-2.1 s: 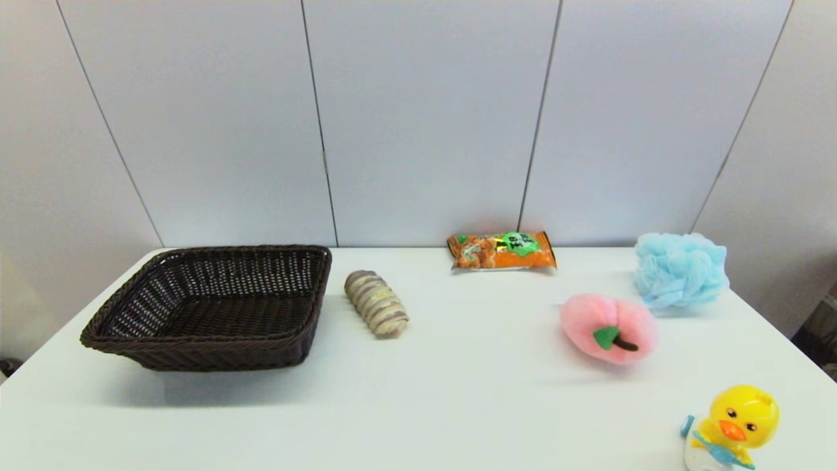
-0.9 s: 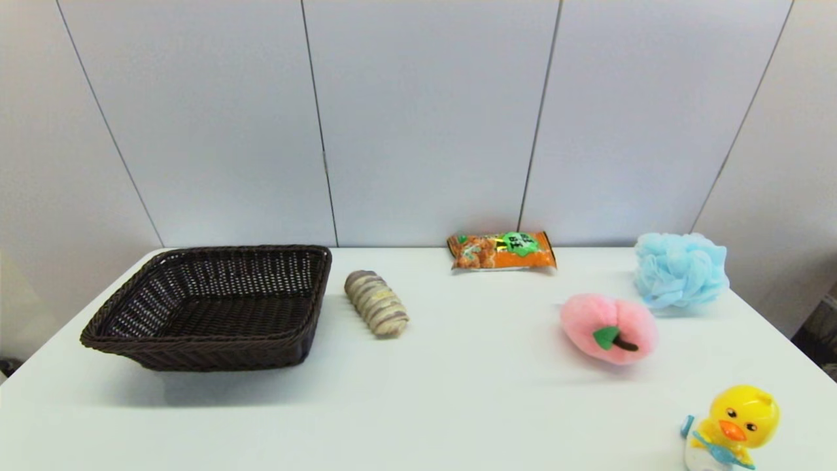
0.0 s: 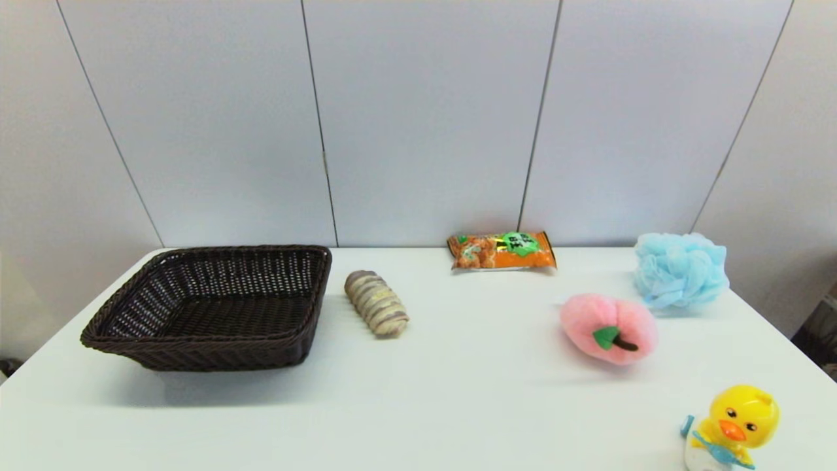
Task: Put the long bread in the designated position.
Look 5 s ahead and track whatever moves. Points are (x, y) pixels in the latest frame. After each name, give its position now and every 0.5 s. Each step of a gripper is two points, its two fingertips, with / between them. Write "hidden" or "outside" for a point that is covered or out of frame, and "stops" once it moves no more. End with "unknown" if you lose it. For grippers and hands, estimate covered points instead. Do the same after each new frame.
long striped bread: (375, 304) (375, 304) (375, 304) (375, 304) (375, 304) (375, 304) (375, 304) (376, 303) (376, 301) (376, 300) (377, 249)
black robot gripper: outside outside (337, 96)/(392, 147) (334, 165)/(392, 187) (331, 235)/(391, 228) (339, 271)/(400, 254) (353, 295)/(411, 278) (358, 307)/(408, 294) (362, 307)/(401, 297) (366, 307)/(393, 300) (369, 253)/(393, 249)

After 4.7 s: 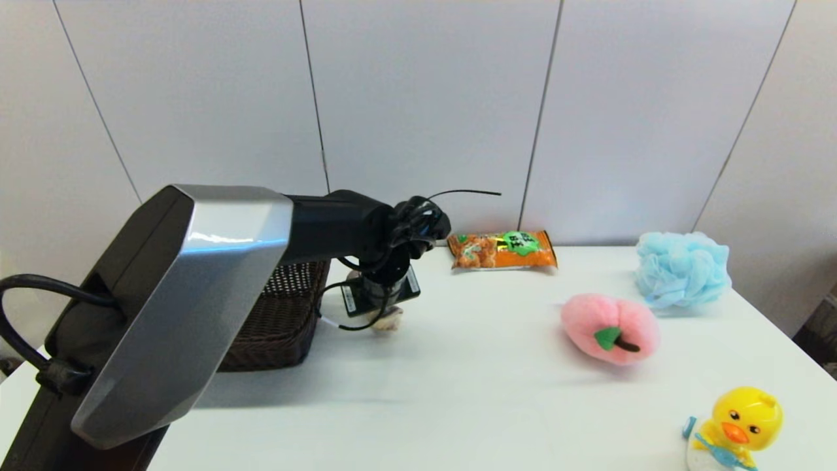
long striped bread: (377, 300) (377, 223) (377, 147) (332, 124) (244, 160) (135, 219) (70, 264) (29, 299) (9, 354) (48, 350) (132, 303)
black robot gripper: (368, 307)/(391, 301) (369, 225)/(394, 223) (371, 143)/(396, 145) (320, 127)/(338, 134) (227, 165)/(244, 176) (115, 228)/(134, 238) (54, 272)/(77, 278) (18, 302)/(45, 301) (3, 350)/(27, 344) (41, 343)/(65, 339) (118, 302)/(141, 305)

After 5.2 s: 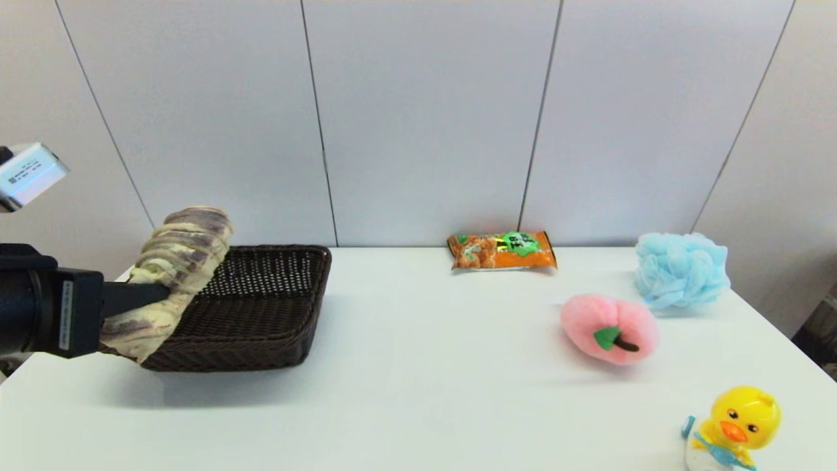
long striped bread: (167, 284) (190, 372) (194, 452) (190, 451) (194, 432) (199, 421) (201, 416) (202, 413) (204, 409) (191, 424) (191, 428)
black robot gripper: (150, 287)/(171, 292) (153, 380)/(173, 397) (156, 470)/(173, 470) (156, 470)/(173, 470) (160, 451)/(177, 459) (166, 439)/(184, 449) (168, 431)/(188, 440) (171, 425)/(192, 433) (174, 419)/(195, 427) (170, 412)/(207, 433) (158, 401)/(208, 429)

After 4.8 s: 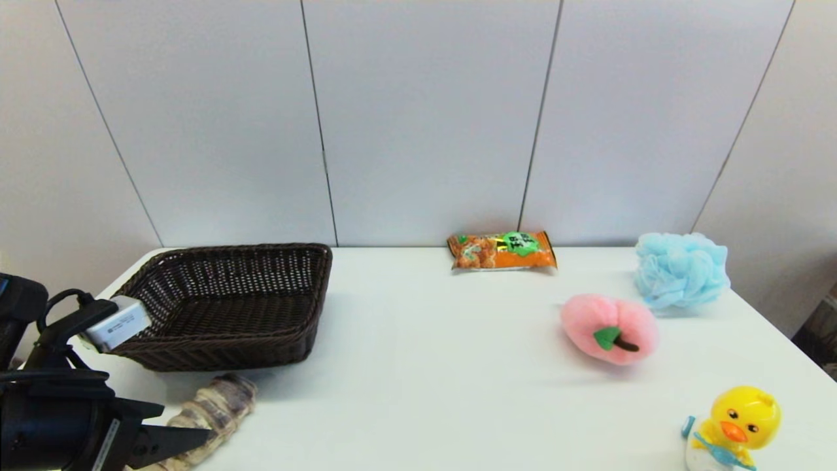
black robot gripper: (165, 408)/(213, 433) (148, 390)/(201, 423) (78, 341)/(128, 369) (5, 290)/(51, 311) (0, 301)/(7, 318) outside outside outside outside outside outside

